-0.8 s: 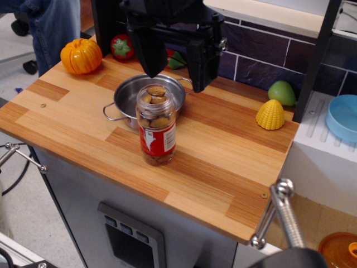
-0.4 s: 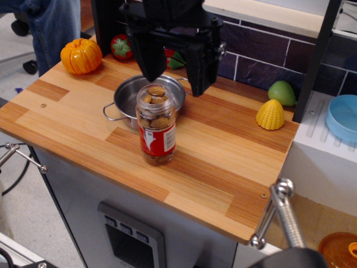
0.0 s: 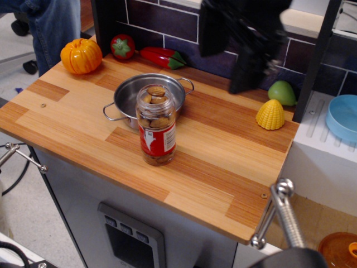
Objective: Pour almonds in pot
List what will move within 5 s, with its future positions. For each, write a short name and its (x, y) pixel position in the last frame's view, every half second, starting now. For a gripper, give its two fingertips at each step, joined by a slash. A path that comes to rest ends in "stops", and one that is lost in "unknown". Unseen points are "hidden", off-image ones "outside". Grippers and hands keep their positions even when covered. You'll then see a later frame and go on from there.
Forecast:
almond jar with red label: (157, 126) (157, 126) (157, 126) (157, 126) (143, 125) (131, 119) (117, 110) (116, 96) (173, 73) (195, 55) (189, 43)
black robot gripper: (205, 55)/(234, 93) (208, 87)/(209, 128) (198, 107)/(187, 147) (186, 123)/(166, 162) (164, 121)/(141, 157) (144, 113)/(124, 146) (127, 104)/(110, 134) (126, 91)/(117, 118) (178, 65)/(178, 93) (202, 48)/(205, 74) (197, 34)/(201, 56)

